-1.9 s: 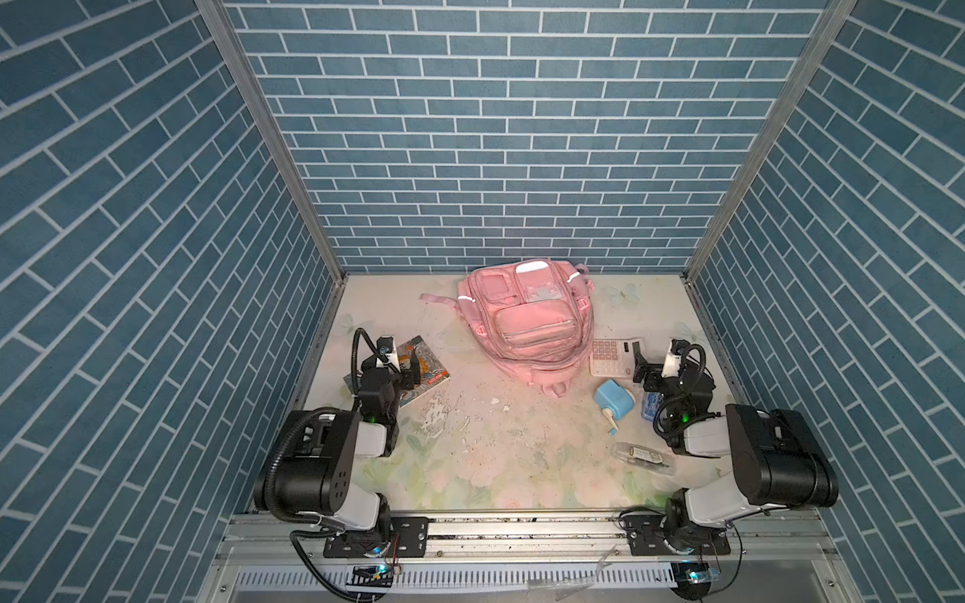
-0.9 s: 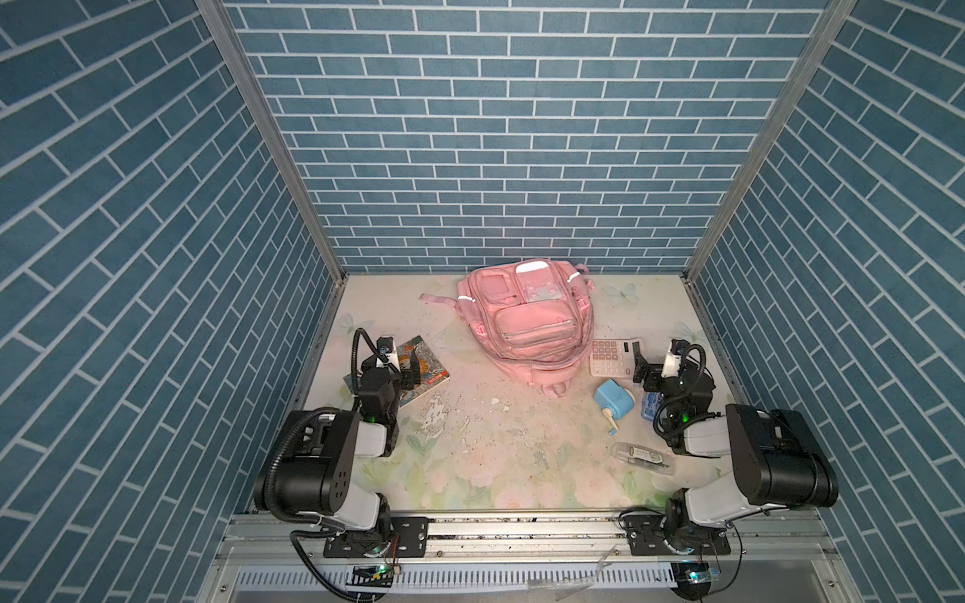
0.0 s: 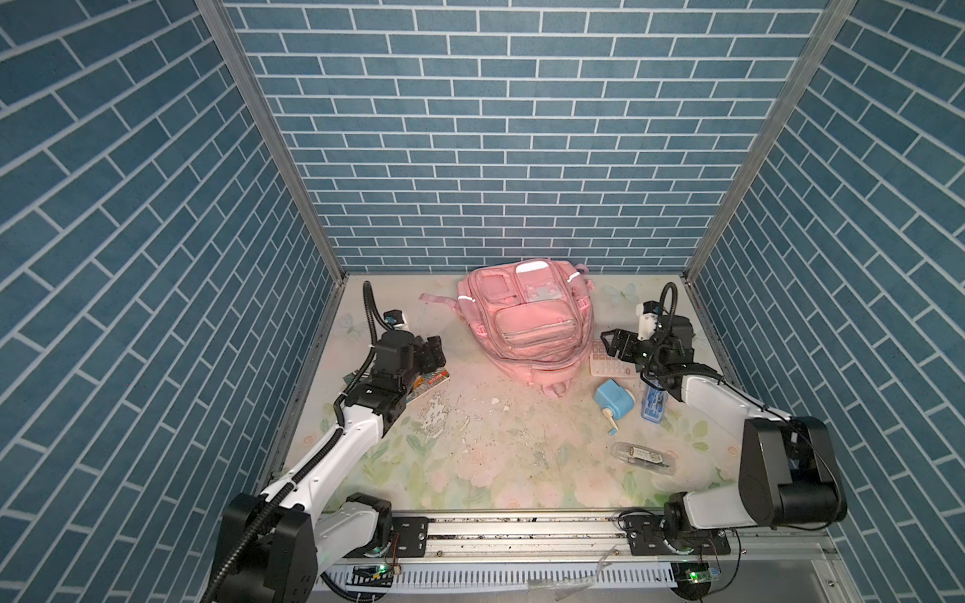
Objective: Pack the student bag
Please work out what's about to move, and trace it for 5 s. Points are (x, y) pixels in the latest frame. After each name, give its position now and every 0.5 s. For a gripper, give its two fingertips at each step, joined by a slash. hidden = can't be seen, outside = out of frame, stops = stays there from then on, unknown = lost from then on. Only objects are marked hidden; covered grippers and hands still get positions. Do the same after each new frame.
pink backpack: (526, 321) (526, 321) (509, 323) (502, 324) (500, 323) (499, 323) (499, 323) (496, 324) (501, 325) (512, 326) (522, 327)
robot's left gripper: (409, 347)/(440, 339) (426, 355)/(456, 344) (435, 336)/(467, 328) (474, 322)/(504, 321) (525, 331)/(544, 337) (535, 325)/(551, 330) (539, 327)/(551, 333) (535, 332)/(544, 336) (538, 332)/(539, 333) (535, 315)/(537, 316) (536, 305)/(538, 305)
robot's right gripper: (603, 335)/(626, 341) (578, 332)/(591, 338) (544, 355)/(548, 358) (553, 340)/(566, 348) (602, 336)/(615, 343) (602, 346)/(614, 353) (606, 348)/(617, 354) (606, 349)/(617, 355) (606, 345)/(617, 350) (581, 348)/(593, 348) (572, 347)/(582, 340)

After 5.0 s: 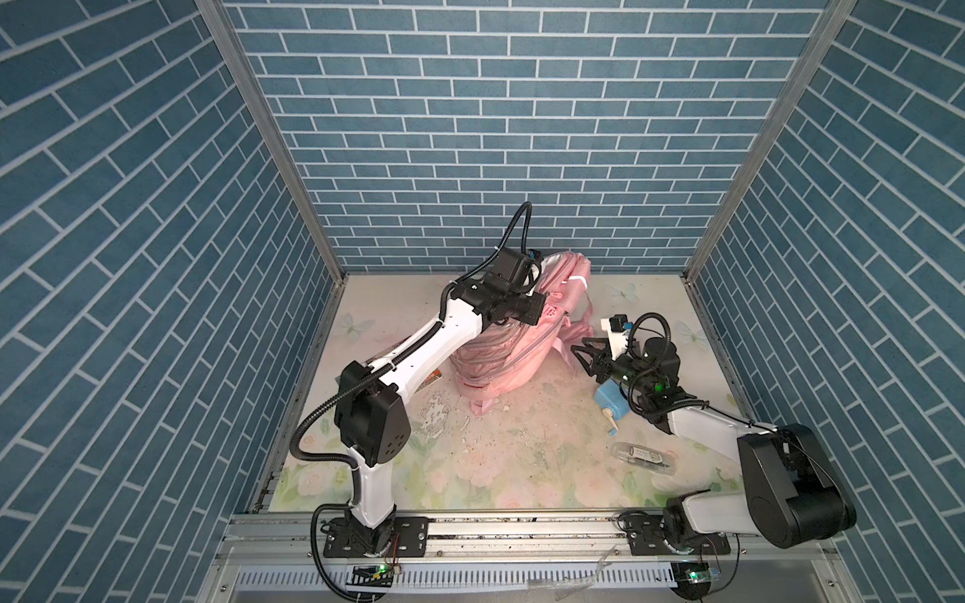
robot's left gripper: (536, 305)/(538, 305) (540, 305)/(542, 305) (540, 305)/(542, 305) (539, 304)/(541, 304) (538, 296)/(539, 296) (531, 290)/(547, 290) (505, 319)/(522, 331) (514, 363)/(523, 382) (519, 357)/(529, 376) (526, 369)/(527, 370) (526, 343)/(527, 344)
robot's right gripper: (572, 347)/(582, 340) (567, 339)/(576, 330) (565, 328)/(572, 322) (566, 326)/(567, 325) (548, 348)/(549, 347) (548, 359)/(549, 358) (564, 376)/(565, 375) (564, 381)/(565, 380) (564, 383)/(564, 382) (567, 386)/(568, 385) (578, 365)/(579, 365)

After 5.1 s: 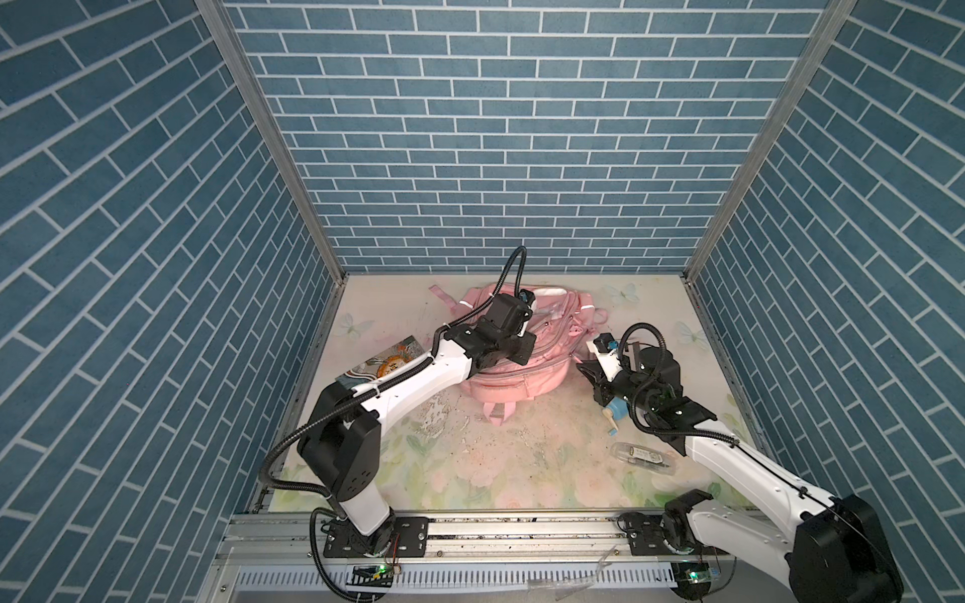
robot's left gripper: (524, 339)/(526, 339) (531, 327)/(533, 327) (536, 317)/(537, 316) (531, 313)/(532, 312) (528, 312)/(529, 312) (531, 309)/(533, 308) (506, 312)/(526, 315) (503, 362)/(521, 379) (514, 367)/(520, 372) (520, 349)/(521, 350) (519, 332)/(520, 332)
robot's right gripper: (577, 365)/(578, 364) (564, 367)/(565, 365) (564, 360)/(564, 359) (548, 371)/(549, 371) (541, 380)/(542, 380) (531, 388)/(532, 388) (554, 393)/(555, 393) (562, 390)/(563, 390) (562, 394)/(563, 393) (574, 363)/(575, 362) (569, 359)/(570, 359)

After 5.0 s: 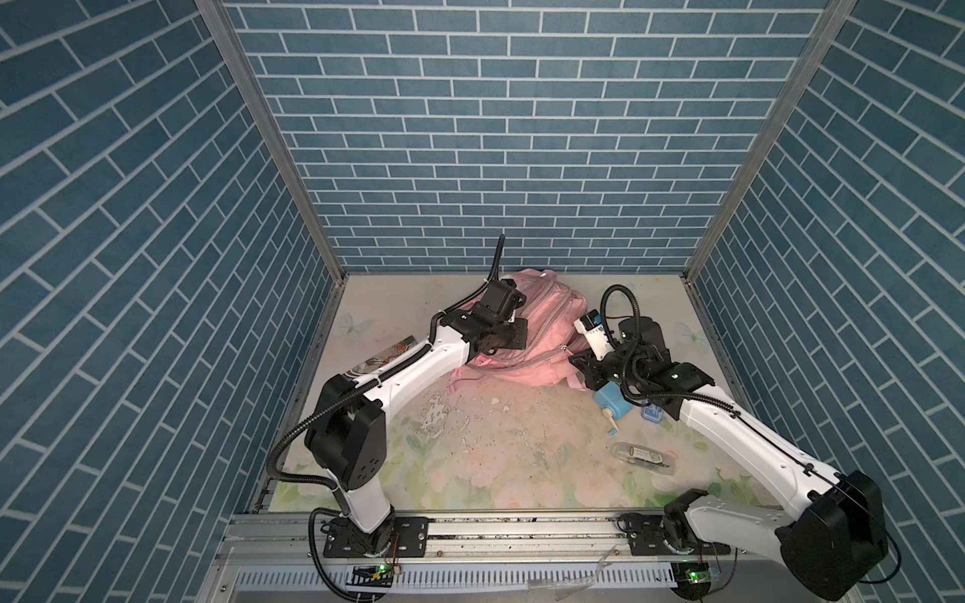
pink backpack: (523, 330) (531, 324) (539, 319) (548, 316) (553, 315) (552, 309) (544, 323) (537, 334) (532, 341) stops
robot's left gripper: (519, 332)/(520, 332) (525, 317)/(526, 317) (530, 298)/(531, 298) (538, 276)/(539, 275) (539, 274)/(541, 274) (541, 266)/(542, 266) (525, 277)/(526, 277) (523, 282)/(524, 283) (502, 299)/(520, 313) (394, 329)/(423, 319) (363, 343)/(391, 334)
robot's right gripper: (569, 360)/(570, 359) (551, 368)/(552, 368) (538, 365)/(539, 364) (515, 364)/(516, 363) (502, 357)/(503, 356) (491, 348)/(492, 347) (495, 341)/(508, 335) (548, 341)/(564, 337) (563, 336)/(583, 333) (501, 338)/(518, 335) (460, 359)/(475, 359)

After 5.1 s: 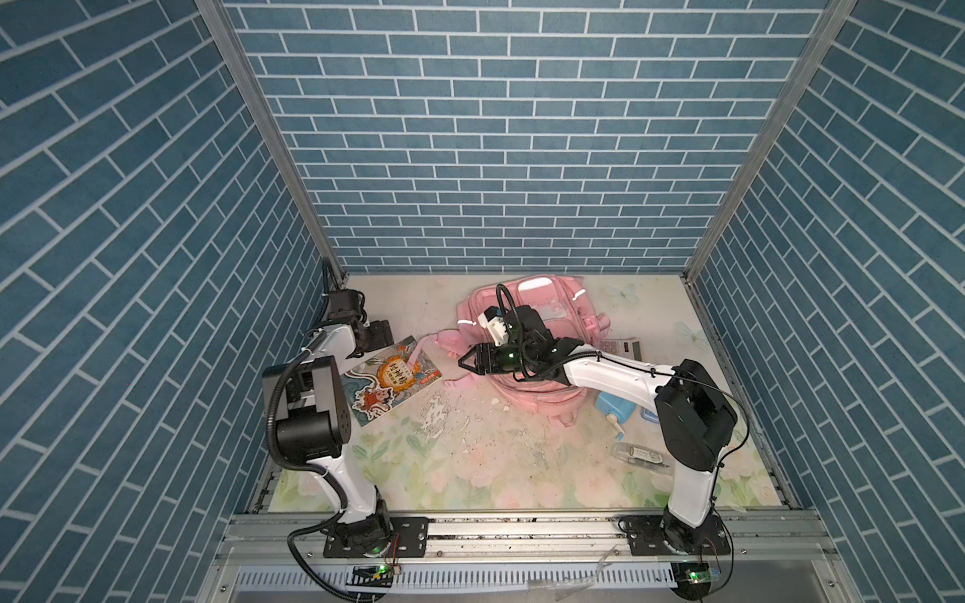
colourful picture book: (391, 378) (397, 381) (418, 389) (437, 397) (455, 407) (464, 411) (471, 415) (472, 416) (473, 416) (473, 413) (464, 393)
robot's left gripper: (361, 346)/(389, 337) (352, 362)/(380, 354) (366, 384)/(392, 370) (407, 405)/(431, 389) (423, 410)/(447, 395) (432, 414)/(452, 399) (437, 421)/(447, 412) (438, 417)/(446, 411) (436, 410)/(441, 406) (443, 411)/(448, 408) (437, 377)/(438, 377)
robot's right gripper: (459, 362)/(474, 362) (467, 357)/(480, 358) (476, 363)/(489, 366) (478, 347)/(489, 347) (476, 381)/(488, 379) (473, 384)/(485, 383) (473, 384)/(484, 383) (473, 384)/(484, 383) (473, 384)/(483, 383) (474, 385)/(483, 384) (479, 382)/(490, 380)

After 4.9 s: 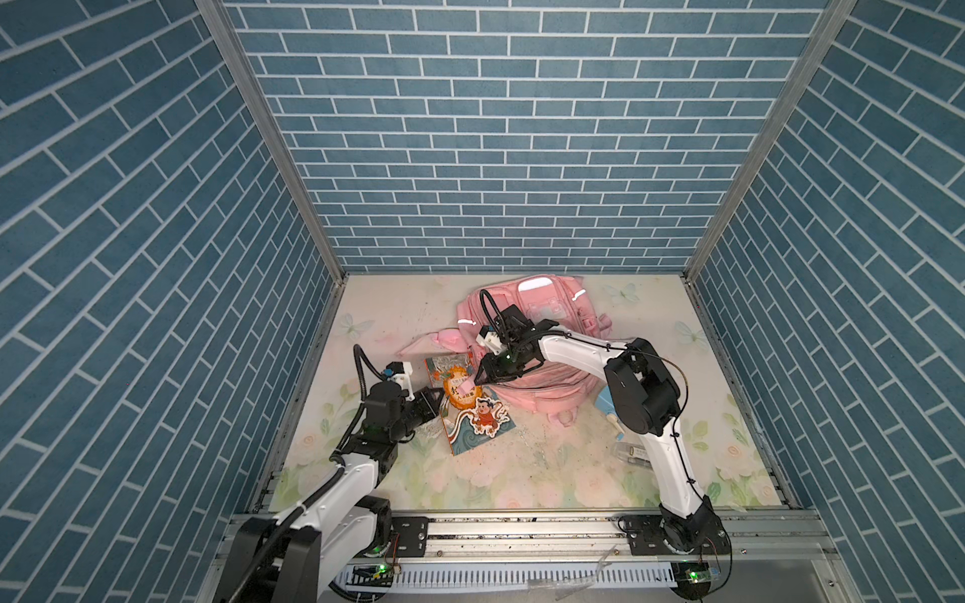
pink backpack: (532, 342) (532, 342) (532, 342) (532, 342) (532, 342) (532, 342) (531, 342) (512, 343) (457, 358) (463, 365) (470, 357)
colourful picture book: (469, 403) (445, 356) (481, 366) (500, 363) (533, 346) (587, 321) (624, 320) (621, 325) (596, 334) (596, 328) (562, 344)
robot's left gripper: (442, 391)/(443, 390) (432, 341)/(434, 342) (479, 349)/(480, 350) (498, 349)/(498, 350) (460, 297)/(488, 324) (484, 327)/(510, 348) (519, 355)/(541, 376) (523, 360)/(524, 361) (474, 378)/(475, 378) (493, 348)/(494, 348) (482, 330)/(484, 330)
robot's right gripper: (475, 384)/(486, 382) (491, 336)/(505, 323) (514, 339)/(523, 311) (526, 349)/(526, 335) (552, 353)/(552, 353) (629, 322)/(629, 322) (648, 330)/(649, 330) (642, 336)/(642, 337) (614, 335)/(615, 335) (625, 334)/(625, 334) (593, 351)/(594, 351)

